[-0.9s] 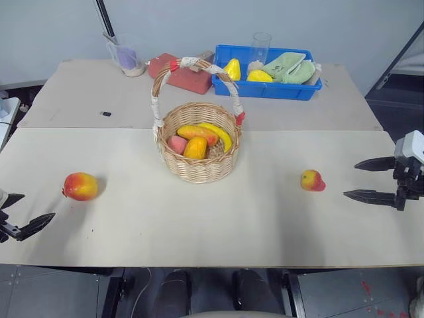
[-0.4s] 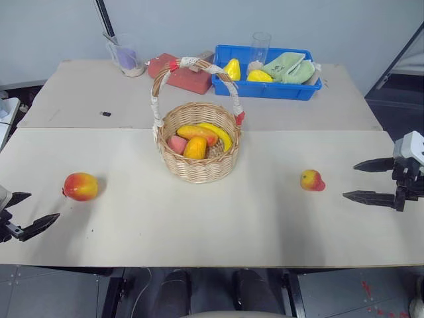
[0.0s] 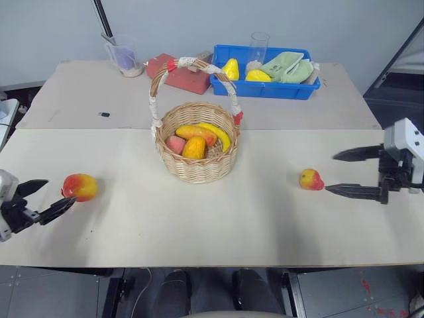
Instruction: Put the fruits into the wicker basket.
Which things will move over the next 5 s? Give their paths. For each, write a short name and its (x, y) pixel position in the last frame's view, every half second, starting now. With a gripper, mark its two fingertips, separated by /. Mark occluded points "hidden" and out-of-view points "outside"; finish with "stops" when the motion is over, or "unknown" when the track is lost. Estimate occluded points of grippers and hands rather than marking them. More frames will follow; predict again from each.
red-yellow pomegranate: (81, 186) (81, 186) (83, 184) (158, 142) (206, 140) (216, 149) stops
red-yellow pear: (313, 181) (313, 181) (313, 181) (313, 181) (313, 181) (313, 181) (313, 181) (275, 159) (215, 133) (181, 143) (178, 143)
left gripper: (49, 181)/(78, 197) (59, 180)/(85, 189) (77, 176)/(101, 184) (153, 128)/(175, 153) (196, 113)/(213, 143) (206, 131)/(215, 166) (203, 152)/(206, 190) (173, 154)/(180, 192) (153, 145)/(166, 181) (153, 137)/(169, 173) (157, 131)/(174, 167)
right gripper: (333, 157)/(325, 187) (282, 145)/(284, 187) (271, 142)/(276, 189) (281, 138)/(279, 183) (293, 138)/(285, 180) (312, 156)/(297, 185) (313, 169)/(301, 186) (275, 152)/(265, 169) (220, 118)/(206, 141) (209, 105)/(190, 132) (246, 106)/(224, 129)

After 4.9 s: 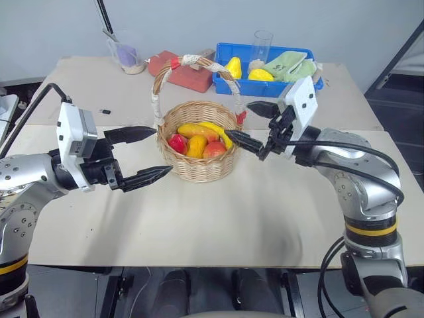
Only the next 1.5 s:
red-yellow pomegranate: (216, 149) (216, 149) (217, 148) (267, 133)
red-yellow pear: (178, 143) (178, 143) (182, 136) (240, 114)
wicker basket with handle: (200, 131) (200, 131) (204, 125) (262, 110)
left gripper: (157, 131)/(174, 167) (158, 132)/(175, 167) (159, 130)/(176, 165) (164, 125)/(181, 161)
right gripper: (246, 105)/(224, 131) (242, 108)/(225, 121) (241, 109)/(233, 113) (300, 103)/(295, 104)

